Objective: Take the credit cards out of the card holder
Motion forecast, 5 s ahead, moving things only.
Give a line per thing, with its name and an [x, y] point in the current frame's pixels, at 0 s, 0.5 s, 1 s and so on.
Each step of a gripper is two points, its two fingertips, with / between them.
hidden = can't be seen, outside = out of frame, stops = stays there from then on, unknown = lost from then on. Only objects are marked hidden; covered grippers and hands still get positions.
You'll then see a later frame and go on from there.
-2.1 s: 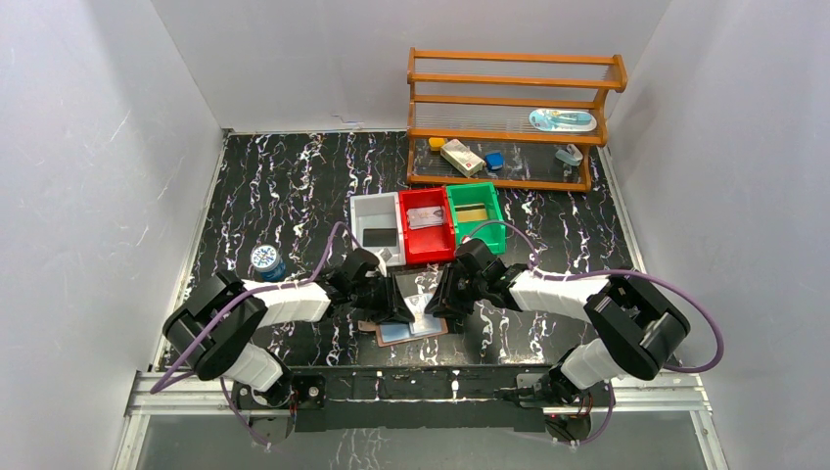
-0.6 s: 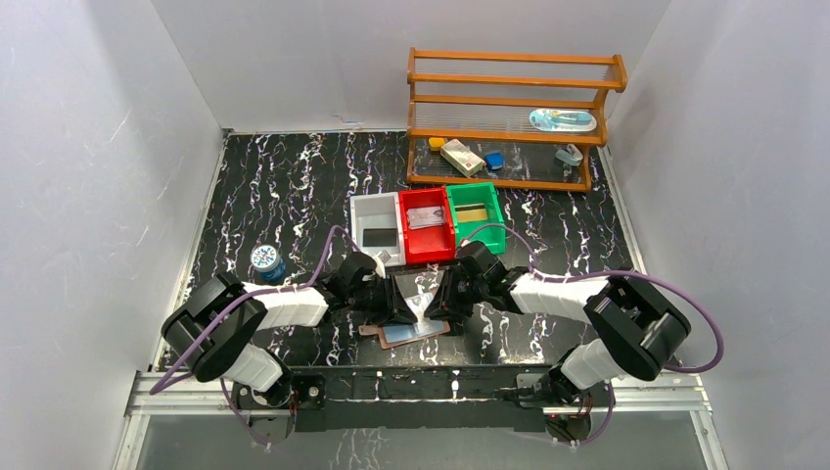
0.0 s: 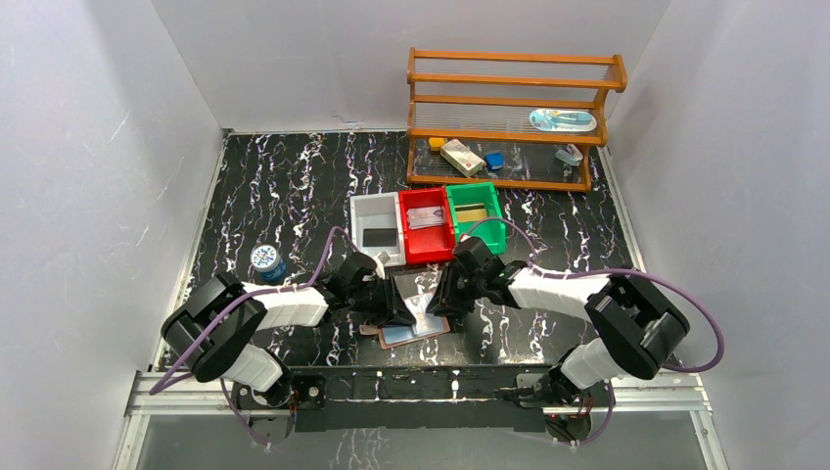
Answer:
white credit card: [421, 313] [421, 313] [420, 313] [420, 313] [415, 313] [412, 316] [411, 317] [410, 317] [409, 317] stops
robot's left gripper: [410, 323]/[416, 320] [412, 321]/[416, 319] [410, 320]/[415, 318] [412, 317]/[413, 317] [406, 320]/[408, 319] [404, 322]/[407, 321] [404, 322]/[405, 322] [399, 321]/[402, 320] [398, 323]/[399, 322] stops
robot's right gripper: [427, 309]/[434, 312] [425, 313]/[430, 315] [425, 313]/[430, 316] [425, 313]/[430, 315] [426, 313]/[431, 315] [414, 311]/[420, 313] [417, 314]/[422, 317] [419, 315]/[421, 316] [419, 314]/[422, 315] [419, 313]/[422, 314] [410, 313]/[415, 314]

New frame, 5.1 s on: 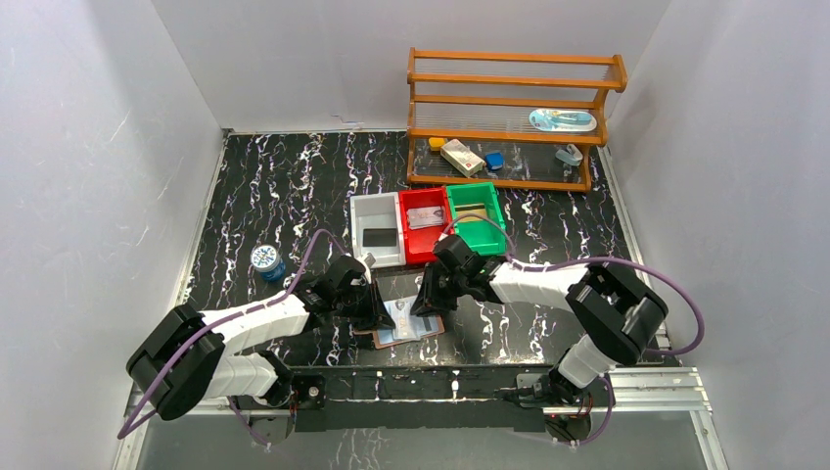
white credit card: [403, 318] [402, 318] [401, 318] [397, 317] [394, 317] [392, 316] [388, 313] [384, 306] [383, 294] [387, 286] [392, 285]
robot's left gripper: [393, 325]/[394, 325] [393, 323]/[394, 323] [400, 321]/[403, 320] [393, 320]/[394, 319] [392, 320]/[393, 320] [391, 320]/[393, 320] [384, 315]/[386, 314] [378, 307]/[380, 307] [381, 291]/[382, 290] [385, 290]/[386, 290] [389, 291]/[390, 290]
robot's right gripper: [412, 311]/[416, 313] [411, 313]/[415, 315] [410, 315]/[414, 316] [411, 314]/[415, 315] [407, 308]/[416, 310] [400, 316]/[410, 317] [407, 309]/[418, 310] [410, 292]/[429, 294] [409, 284]/[430, 289] [403, 279]/[425, 286] [406, 277]/[415, 283]

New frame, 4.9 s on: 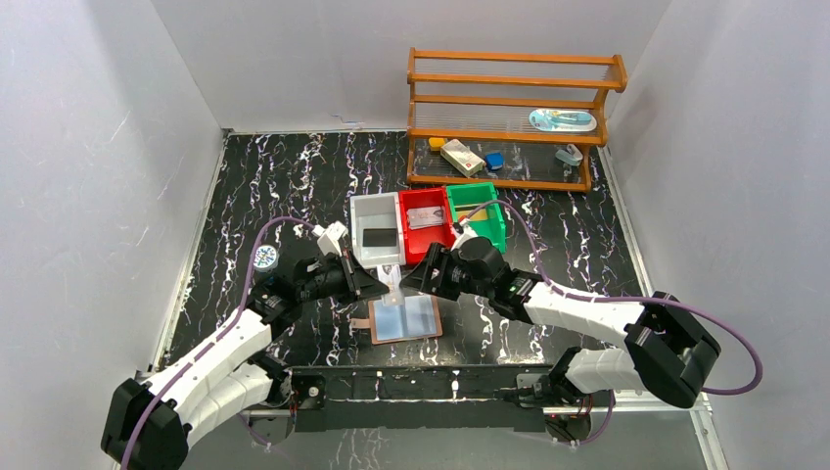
white credit card: [390, 284] [395, 286] [398, 284] [403, 277] [408, 269] [419, 252] [433, 219] [425, 214] hidden hidden hidden
robot's left gripper: [387, 288]/[388, 287] [392, 288]/[393, 288] [395, 288]/[395, 288] [395, 288]/[396, 288] [382, 298]/[398, 288] [362, 300]/[387, 288] [339, 297]/[371, 286] [316, 286]/[353, 279] stops
robot's right gripper: [402, 281]/[420, 287] [405, 278]/[410, 283] [400, 278]/[401, 280] [402, 280]/[402, 281] [407, 281]/[407, 281] [428, 240]/[428, 240] [435, 215]/[435, 215] [431, 213]/[431, 213] [422, 211]/[422, 211] stops

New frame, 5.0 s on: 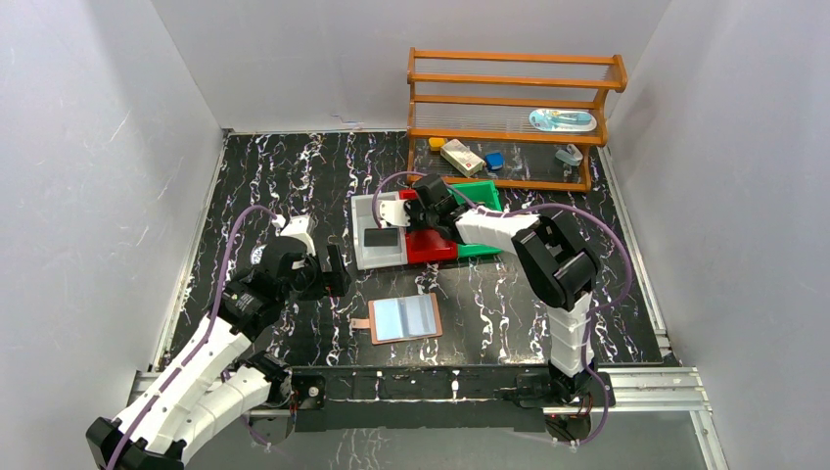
robot's left gripper: [312, 280]/[350, 276] [312, 280]/[350, 277] [312, 281]/[351, 277] [315, 281]/[353, 278] [320, 282]/[358, 280] [325, 281]/[362, 280] [361, 293]/[388, 290] [365, 312]/[391, 306] [367, 321]/[388, 317] stops
robot's right gripper: [419, 211]/[420, 210] [420, 219]/[421, 210] [416, 213]/[420, 199] [418, 196]/[434, 188] [429, 276]/[448, 280] [420, 297]/[440, 301] [419, 300]/[437, 304] [415, 310]/[431, 314] [416, 315]/[427, 318] [408, 312]/[421, 315] [407, 312]/[424, 315]

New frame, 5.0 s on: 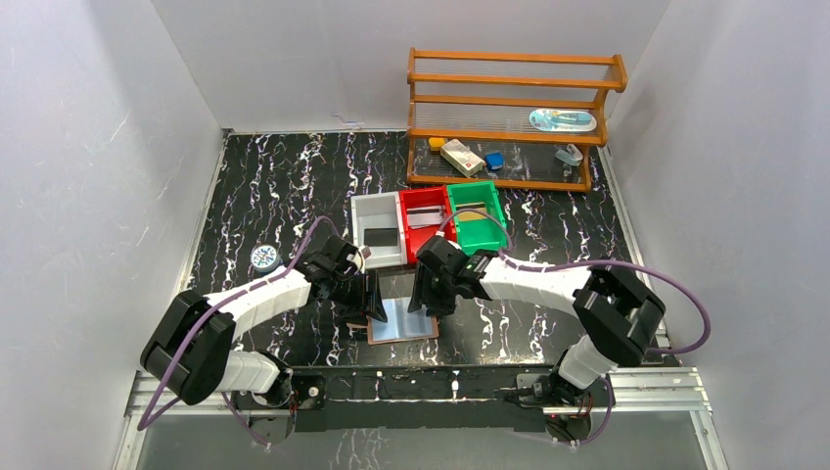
robot's left gripper: [368, 322]/[386, 319] [369, 322]/[385, 320] [371, 323]/[387, 320] [372, 323]/[387, 321] [372, 324]/[387, 321] [372, 324]/[387, 321] [373, 324]/[388, 321] [367, 322]/[378, 320] [348, 312]/[357, 309] [360, 312]/[375, 308] [362, 322]/[376, 319]
robot's right gripper: [410, 310]/[426, 313] [403, 313]/[418, 316] [393, 311]/[408, 313] [407, 310]/[432, 313] [409, 315]/[423, 315] [401, 317]/[416, 317] [390, 313]/[399, 314] [378, 312]/[391, 314] [370, 321]/[387, 325] [386, 297]/[410, 302] [397, 308]/[424, 309]

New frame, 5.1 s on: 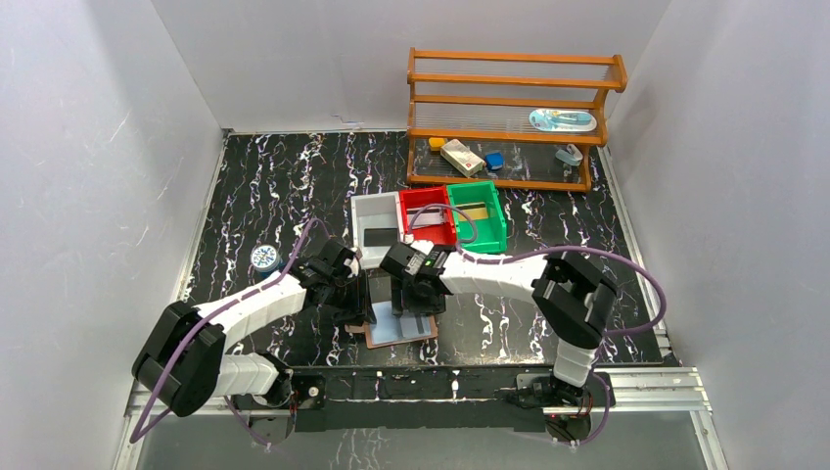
robot's right gripper: [400, 314]/[426, 314] [409, 315]/[425, 314] [406, 315]/[421, 314] [407, 313]/[422, 312] [384, 316]/[400, 316] [395, 310]/[418, 311] [402, 317]/[425, 317] stops

